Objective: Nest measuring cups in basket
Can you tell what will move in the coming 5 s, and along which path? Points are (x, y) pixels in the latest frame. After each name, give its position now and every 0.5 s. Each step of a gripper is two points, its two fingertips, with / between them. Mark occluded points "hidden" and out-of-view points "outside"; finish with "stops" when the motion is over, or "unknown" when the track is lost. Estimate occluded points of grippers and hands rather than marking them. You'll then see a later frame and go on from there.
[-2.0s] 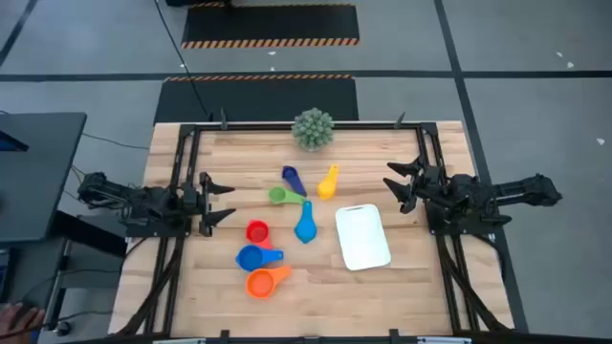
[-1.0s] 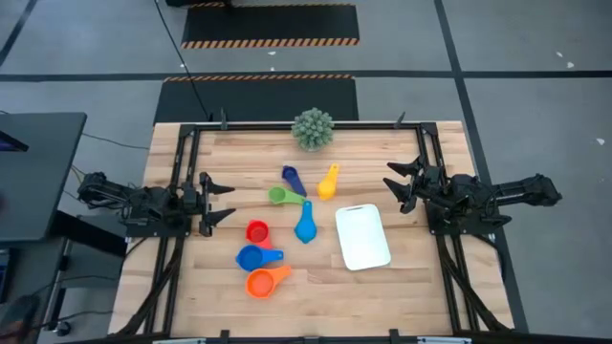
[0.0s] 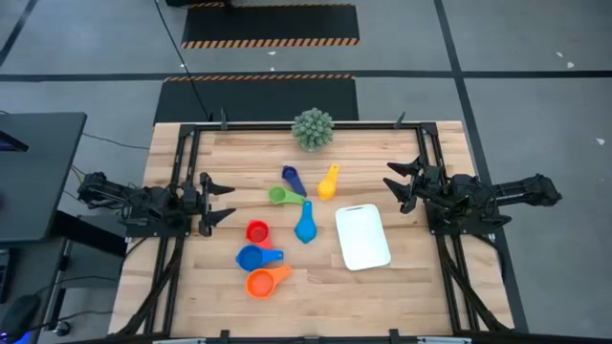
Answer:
robot's left gripper: (235, 190)/(235, 209) (234, 189)/(233, 205) (233, 185)/(233, 201) (240, 200)/(237, 218) (252, 214)/(247, 233) (256, 231)/(251, 251) (247, 257)/(241, 278) (244, 261)/(244, 279) (249, 246)/(250, 263) (251, 247)/(253, 263) (242, 258)/(239, 275)
robot's right gripper: (383, 178)/(387, 164) (384, 177)/(388, 163) (387, 176)/(389, 162) (384, 189)/(383, 172) (367, 192)/(368, 176) (348, 209)/(348, 191) (328, 234)/(329, 214) (323, 245)/(323, 225) (321, 244)/(322, 224) (319, 243)/(319, 223) (316, 243)/(317, 223)

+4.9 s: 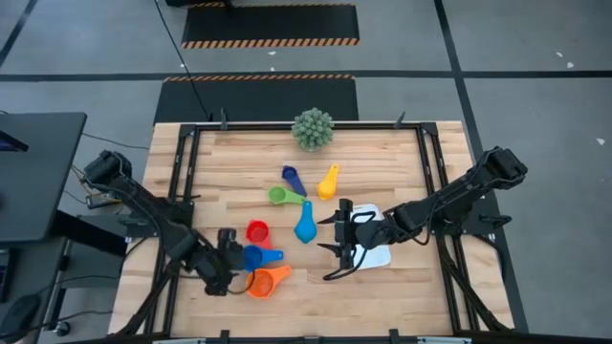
blue measuring cup: (257, 257) (257, 257) (257, 257) (257, 257) (253, 251) (253, 252) (259, 260) (265, 267) (266, 276) stops
robot's left gripper: (242, 257)/(239, 274) (247, 262)/(244, 279) (244, 262)/(239, 274) (245, 265)/(242, 270) (243, 267)/(243, 268) (240, 267)/(240, 267) (240, 268)/(240, 268) (247, 273)/(247, 273) (252, 295)/(252, 295) stops

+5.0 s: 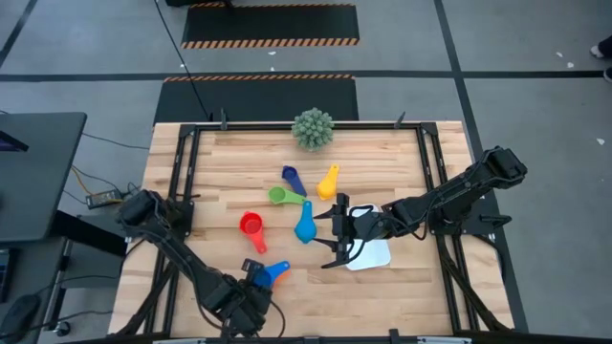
robot's left gripper: (255, 294)/(255, 294) (256, 293)/(255, 295) (259, 282)/(257, 290) (279, 271)/(279, 285) (281, 266)/(285, 284) (276, 262)/(281, 277) (272, 262)/(282, 276) (272, 263)/(283, 275) (269, 262)/(279, 274) (271, 270)/(281, 283) (272, 266)/(280, 279)
robot's right gripper: (313, 239)/(314, 219) (313, 241)/(313, 221) (313, 241)/(313, 221) (321, 241)/(320, 221) (329, 246)/(328, 226) (328, 247)/(327, 227) (330, 247)/(327, 228) (334, 255)/(330, 236) stops

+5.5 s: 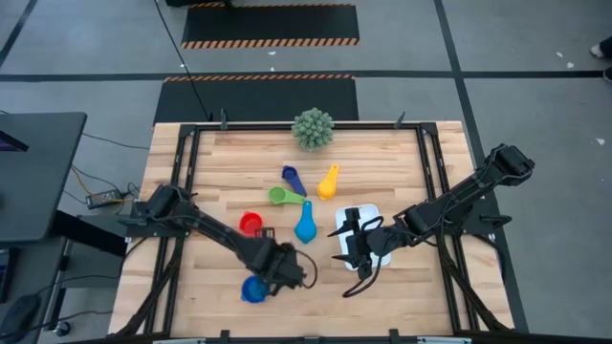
red measuring cup: (252, 229) (252, 229) (252, 229) (252, 229) (252, 229) (253, 229) (254, 228) (255, 227) (258, 245) (257, 267) (259, 285)
robot's left gripper: (268, 254)/(269, 271) (260, 240)/(253, 253) (259, 236)/(252, 247) (252, 230)/(247, 243) (251, 227)/(247, 239) (250, 228)/(248, 235) (250, 232)/(250, 233) (253, 233)/(253, 233) (260, 244)/(260, 244) (255, 275)/(255, 275) (257, 296)/(257, 296)
robot's right gripper: (332, 257)/(328, 237) (330, 255)/(328, 235) (329, 250)/(327, 230) (326, 243)/(325, 224) (326, 243)/(324, 223) (326, 243)/(324, 223) (326, 243)/(324, 223) (325, 242)/(324, 223) (328, 242)/(326, 223) (334, 243)/(332, 224) (334, 246)/(331, 227)

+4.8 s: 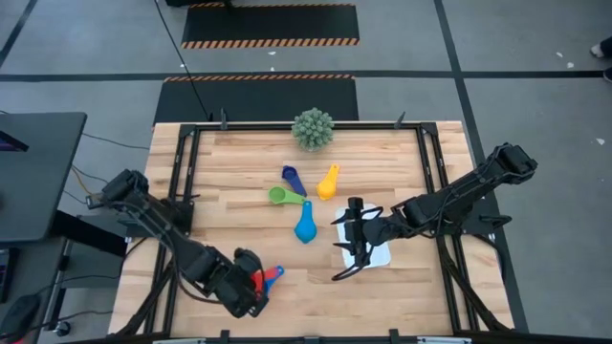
red measuring cup: (256, 280) (257, 284) (256, 283) (254, 284) (251, 284) (248, 283) (248, 278) (248, 261) (249, 245) (250, 232) (252, 231)
robot's left gripper: (255, 292)/(255, 292) (254, 293)/(254, 293) (250, 293)/(253, 296) (239, 280)/(245, 289) (242, 274)/(247, 283) (241, 274)/(245, 283) (238, 267)/(241, 271) (240, 249)/(241, 254) (249, 227)/(249, 231) (249, 217)/(248, 225) (251, 208)/(252, 219)
robot's right gripper: (334, 244)/(332, 225) (332, 247)/(330, 227) (332, 247)/(330, 227) (333, 248)/(330, 229) (331, 249)/(328, 229) (331, 250)/(328, 230) (330, 250)/(327, 230) (329, 250)/(326, 230) (329, 250)/(326, 230) (329, 250)/(326, 230) (322, 232)/(321, 214)

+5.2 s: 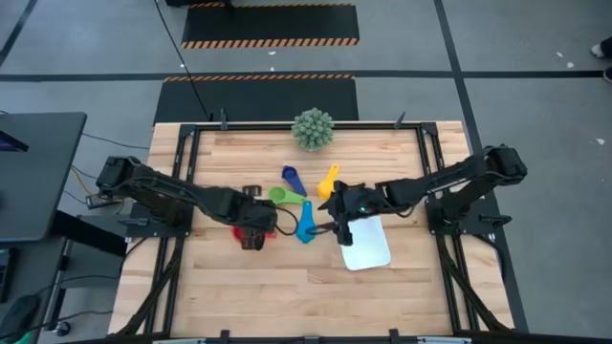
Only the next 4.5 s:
robot's left gripper: (264, 212)/(264, 223) (274, 220)/(273, 231) (270, 215)/(269, 227) (264, 221)/(262, 232) (257, 218)/(256, 230) (251, 217)/(250, 229) stops
robot's right gripper: (318, 227)/(318, 210) (314, 218)/(315, 203) (298, 218)/(299, 203) (301, 211)/(304, 198) (297, 210)/(301, 198) (304, 205)/(306, 196) (305, 208)/(307, 200) (306, 214)/(307, 207) (306, 212)/(306, 210) (302, 201)/(302, 200)

